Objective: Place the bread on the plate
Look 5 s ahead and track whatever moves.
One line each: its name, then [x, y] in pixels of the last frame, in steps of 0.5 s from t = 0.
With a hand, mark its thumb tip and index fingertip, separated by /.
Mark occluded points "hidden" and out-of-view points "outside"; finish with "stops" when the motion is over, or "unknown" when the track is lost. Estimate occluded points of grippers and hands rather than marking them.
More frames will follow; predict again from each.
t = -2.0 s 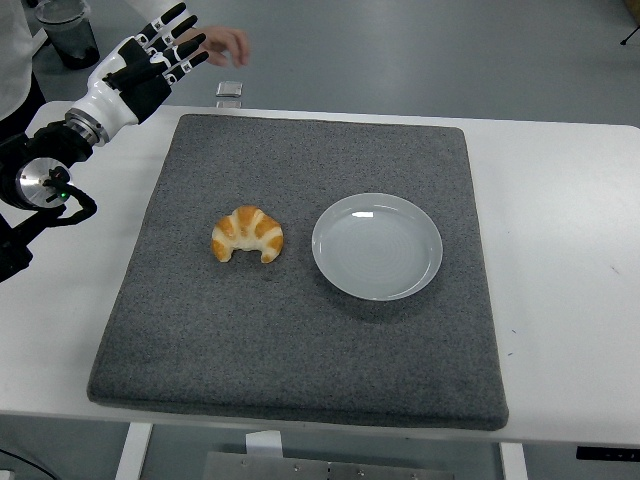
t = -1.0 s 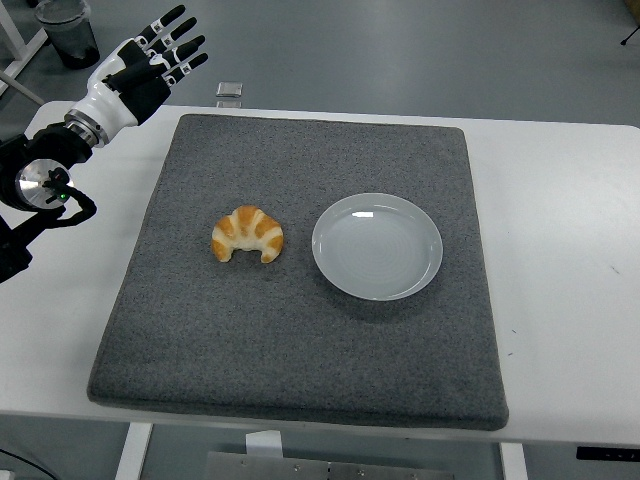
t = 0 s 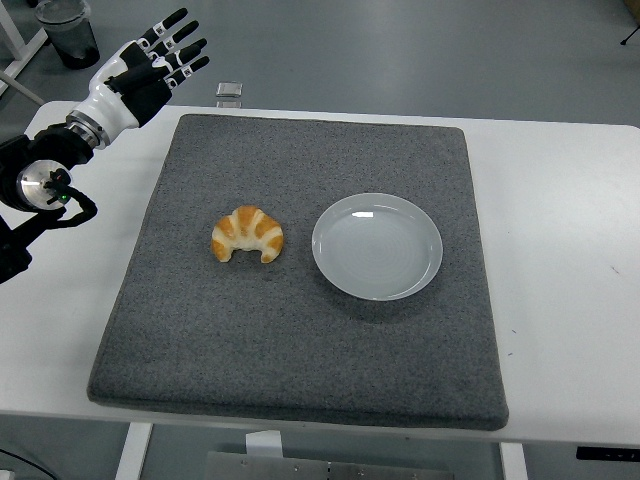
croissant: [247, 233] [247, 233] [247, 233] [247, 233] [247, 233] [247, 233] [247, 233] [247, 233] [248, 232] [251, 225] [245, 202]
black and white robot hand: [167, 70]/[186, 10] [215, 19]/[206, 0] [239, 88]/[238, 0] [229, 184]/[263, 104] [221, 244]/[263, 174] [244, 247]/[281, 179] [261, 256]/[291, 190] [262, 255]/[296, 192] [263, 252]/[292, 204] [266, 238]/[285, 216] [260, 216]/[281, 194]

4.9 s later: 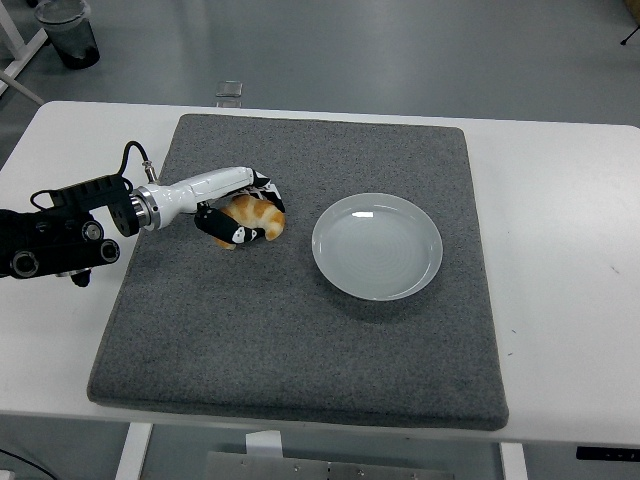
croissant: [249, 219] [231, 141] [229, 71] [280, 45] [349, 98] [386, 169] [384, 213] [379, 231] [379, 231] [375, 237] [378, 231]
black and white robot hand: [264, 232]/[284, 211] [246, 156]/[269, 133] [246, 90]/[271, 65] [297, 68]/[326, 42] [364, 119]/[395, 98] [398, 187]/[427, 170] [397, 228]/[422, 213] [391, 246]/[415, 231] [390, 246]/[414, 231] [387, 251]/[411, 235] [387, 250]/[421, 217]

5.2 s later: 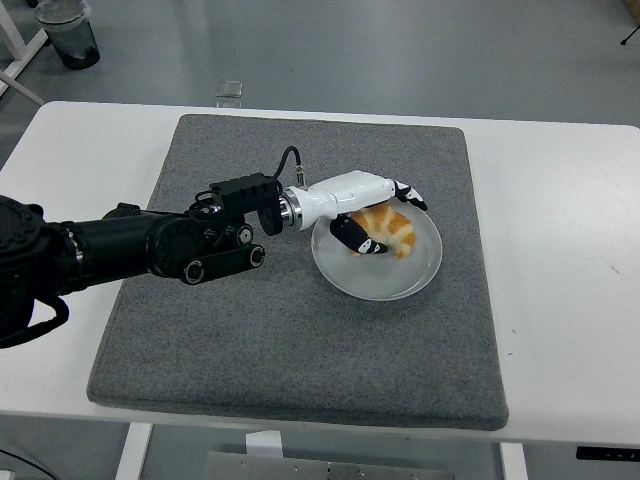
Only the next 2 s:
black and white robot hand: [387, 249]/[426, 209] [381, 207]/[421, 148] [345, 81]/[344, 7] [280, 14]/[254, 0] [238, 4]/[200, 0]

